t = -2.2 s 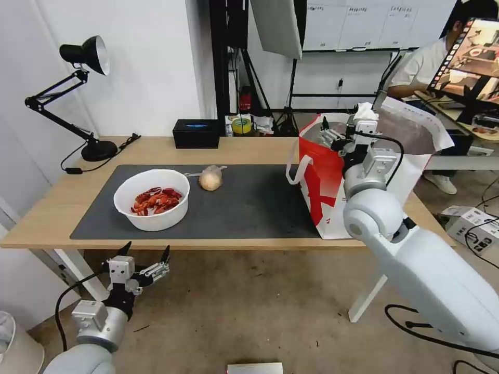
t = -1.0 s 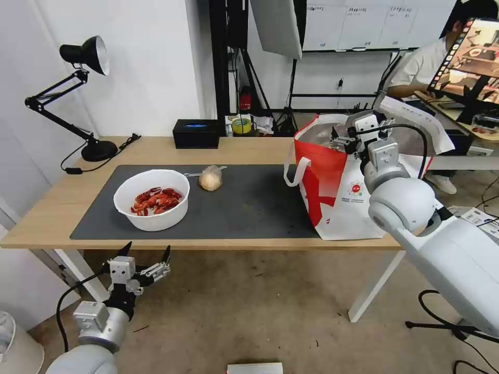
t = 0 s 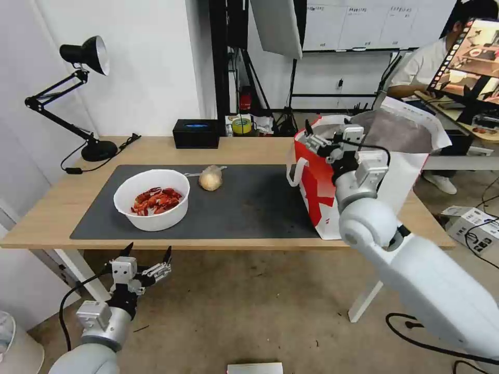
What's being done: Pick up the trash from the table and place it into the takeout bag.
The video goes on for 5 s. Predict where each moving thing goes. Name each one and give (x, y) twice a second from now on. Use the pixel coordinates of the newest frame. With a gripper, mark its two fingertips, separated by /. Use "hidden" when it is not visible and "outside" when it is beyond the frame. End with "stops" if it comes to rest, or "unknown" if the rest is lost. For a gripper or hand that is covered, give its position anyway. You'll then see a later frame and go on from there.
robot's right gripper: (347, 120)/(308, 121) (337, 130)/(299, 130) (332, 128)/(294, 130) (326, 139)/(287, 144) (332, 176)/(292, 180) (330, 232)/(293, 234) (324, 247)/(288, 249) (322, 243)/(286, 246) (294, 213)/(260, 221) (268, 186)/(235, 195) (246, 164)/(216, 171)

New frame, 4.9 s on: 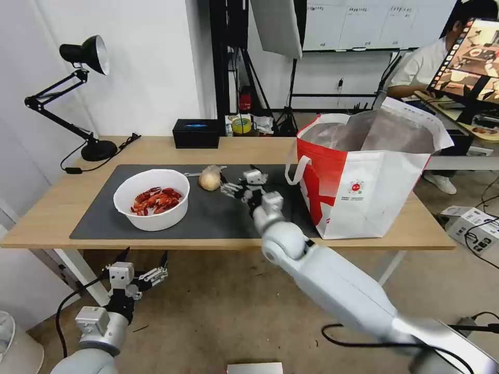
small plastic bag with beige food: (211, 178) (211, 178) (211, 178) (211, 177) (212, 176) (213, 175) (214, 168) (223, 156) (237, 141) (278, 111) (341, 109)
robot's right gripper: (252, 167)/(222, 175) (230, 164)/(202, 171) (223, 166)/(197, 174) (227, 171)/(202, 180) (225, 173)/(203, 182) (218, 180)/(209, 184) (213, 179)/(212, 180) (226, 161)/(225, 161) (234, 158)/(232, 159) (278, 122)/(276, 122) (345, 117)/(343, 117)

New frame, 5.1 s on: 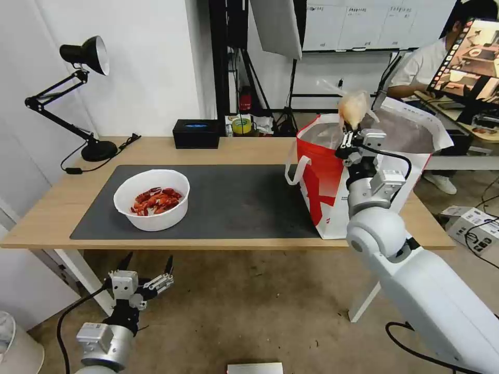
small plastic bag with beige food: (353, 108) (363, 115) hidden hidden hidden hidden hidden hidden hidden hidden hidden
robot's left gripper: (133, 254)/(172, 256) (133, 252)/(172, 254) (133, 251)/(172, 254) (132, 250)/(172, 253) (131, 250)/(171, 252) (132, 248)/(171, 251) (132, 247)/(171, 249) (136, 246)/(174, 249) (136, 247)/(174, 250) (127, 224)/(166, 228) (115, 187)/(152, 191)
robot's right gripper: (349, 119)/(347, 118) (368, 126)/(350, 125) (380, 128)/(342, 125) (380, 127)/(340, 124) (356, 123)/(316, 125) (340, 161)/(302, 166) (340, 214)/(302, 217) (335, 246)/(299, 249) (336, 253)/(300, 255) stops

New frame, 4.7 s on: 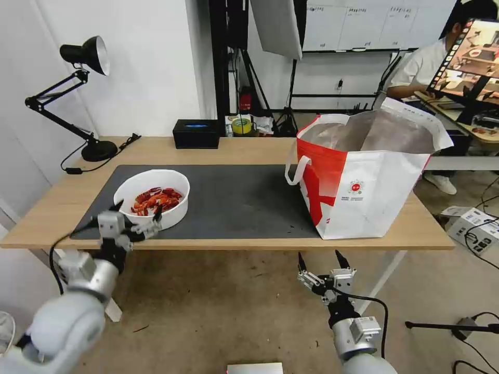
white bowl of crayfish shells: (152, 199) (152, 199) (152, 199) (152, 199) (152, 199) (151, 199) (152, 199) (154, 204) (158, 194) (185, 161) (234, 117)
robot's left gripper: (124, 204)/(162, 208) (115, 181)/(151, 185) (105, 193)/(138, 192) (107, 204)/(139, 197) (110, 209)/(140, 200) (114, 211)/(138, 204) (124, 208)/(132, 206) (125, 206)/(125, 206) (124, 189)/(124, 189) (152, 157)/(153, 157) (198, 122)/(198, 122)

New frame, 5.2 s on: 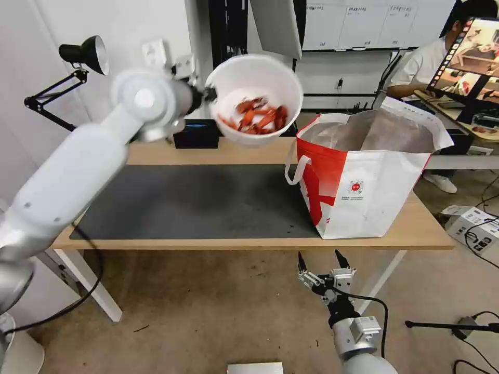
white bowl of crayfish shells: (254, 100) (319, 85) (350, 88) (371, 105) hidden hidden hidden hidden hidden hidden hidden
robot's left gripper: (219, 91)/(219, 91) (270, 81)/(270, 81) (313, 77)/(314, 77) (325, 90)/(325, 90) (332, 108)/(334, 109) (322, 119)/(347, 121) (283, 115)/(321, 116) (232, 134)/(265, 133) (169, 161)/(202, 161) (129, 214)/(164, 216) (113, 233)/(149, 232)

